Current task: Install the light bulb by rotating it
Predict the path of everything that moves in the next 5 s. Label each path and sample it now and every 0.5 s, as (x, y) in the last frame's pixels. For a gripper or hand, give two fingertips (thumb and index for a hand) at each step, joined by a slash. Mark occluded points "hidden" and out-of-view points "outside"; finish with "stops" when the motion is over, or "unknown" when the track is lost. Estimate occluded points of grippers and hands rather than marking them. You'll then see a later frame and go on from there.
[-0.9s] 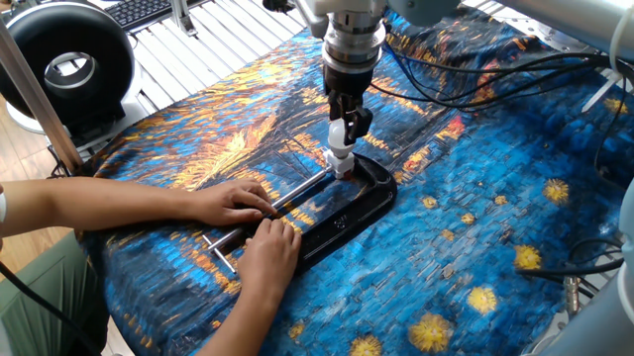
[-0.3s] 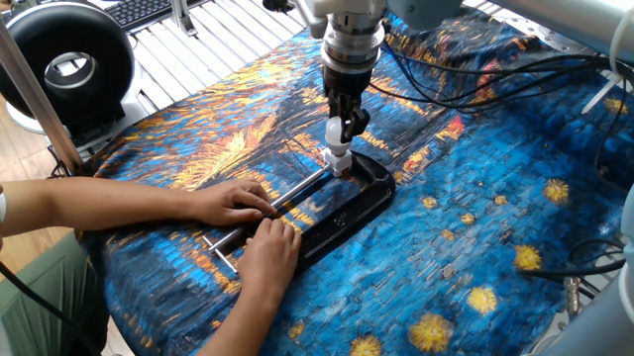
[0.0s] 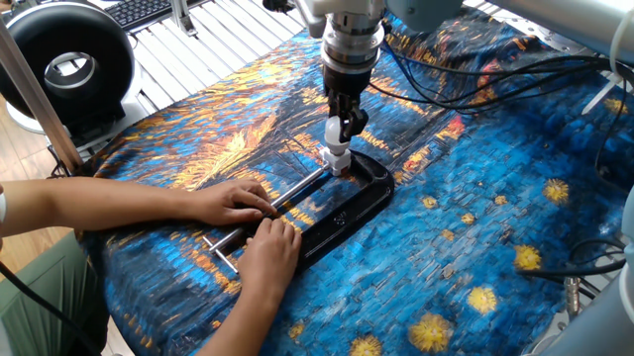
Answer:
white light bulb: (337, 135) (337, 135) (337, 135) (337, 135) (338, 135) (338, 135) (337, 135) (323, 136) (317, 137) (312, 136) (310, 136)
white bulb socket: (337, 161) (337, 161) (337, 161) (337, 161) (337, 161) (337, 161) (335, 161) (323, 162) (316, 163) (311, 162) (309, 163)
hand on the left: (262, 215)/(276, 213) (262, 215)/(276, 213) (262, 214)/(276, 212) (262, 214)/(276, 212) (261, 212)/(275, 211) (260, 210)/(273, 210) (260, 211)/(272, 212) (255, 225)/(271, 222) (256, 225)/(272, 222) (289, 164)/(298, 141) (272, 187)/(281, 163)
hand on the right: (248, 240)/(266, 219) (248, 239)/(266, 219) (248, 239)/(265, 218) (248, 238)/(265, 218) (246, 237)/(263, 216) (243, 234)/(261, 215) (244, 236)/(262, 217) (240, 232)/(267, 224) (244, 242)/(272, 227) (247, 242)/(277, 227) (247, 244)/(278, 228)
gripper: (343, 140)/(335, 123) (341, 138)/(336, 122) (340, 136)/(340, 121) (338, 135)/(342, 123) (332, 136)/(341, 126) (328, 139)/(345, 124) (330, 147)/(350, 126) (336, 148)/(347, 123) (343, 143)/(352, 121) (357, 115)/(357, 114) (346, 101)/(346, 101)

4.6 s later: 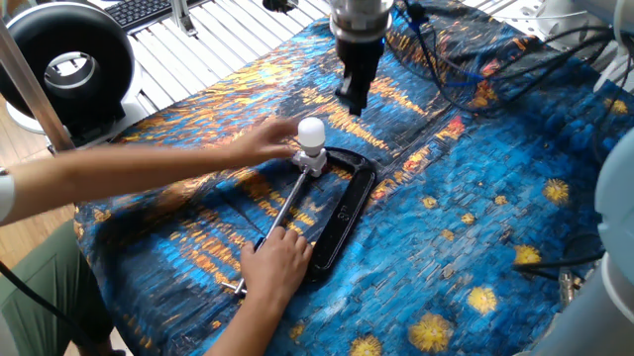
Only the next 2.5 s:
hand on the left: (295, 152)/(303, 125) (266, 195)/(276, 173) (237, 238)/(249, 221) (193, 269)/(208, 259) outside outside
hand on the right: (248, 242)/(278, 227) (247, 244)/(278, 228) (247, 246)/(277, 229) (248, 245)/(277, 229) (249, 241)/(276, 227) (239, 247)/(266, 233)
gripper: (357, 113)/(358, 112) (345, 101)/(345, 101) (342, 96)/(342, 96) (345, 92)/(346, 92) (345, 81)/(346, 81) (352, 80)/(353, 80)

